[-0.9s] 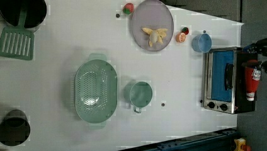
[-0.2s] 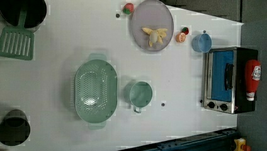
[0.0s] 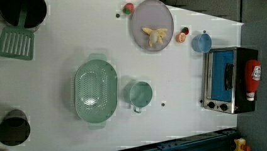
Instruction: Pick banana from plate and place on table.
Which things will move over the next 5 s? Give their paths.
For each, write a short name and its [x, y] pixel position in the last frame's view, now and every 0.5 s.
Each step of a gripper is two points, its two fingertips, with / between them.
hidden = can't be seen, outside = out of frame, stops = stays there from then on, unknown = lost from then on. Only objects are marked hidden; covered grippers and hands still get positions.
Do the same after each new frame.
peeled toy banana: [155, 36] [155, 36] [155, 36] [155, 36] [152, 39] [152, 35] [154, 33] [169, 39] [211, 36] [219, 63] [193, 78]
black robot gripper: outside [189, 44]/[201, 60] [177, 35]/[189, 50] [165, 28]/[174, 44] [151, 34]/[158, 50] [147, 30]/[153, 40] [150, 30]/[155, 37] [165, 38]/[171, 44] [207, 36]/[215, 44] [215, 63]/[222, 73] [190, 79]/[197, 86]

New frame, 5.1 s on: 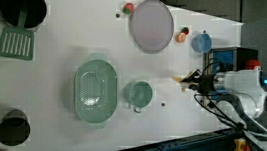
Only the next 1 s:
peeled toy banana: [184, 81] [178, 85] [171, 89]
black robot gripper: [181, 82]/[188, 88] [194, 76]/[202, 88] [207, 70]/[217, 88]

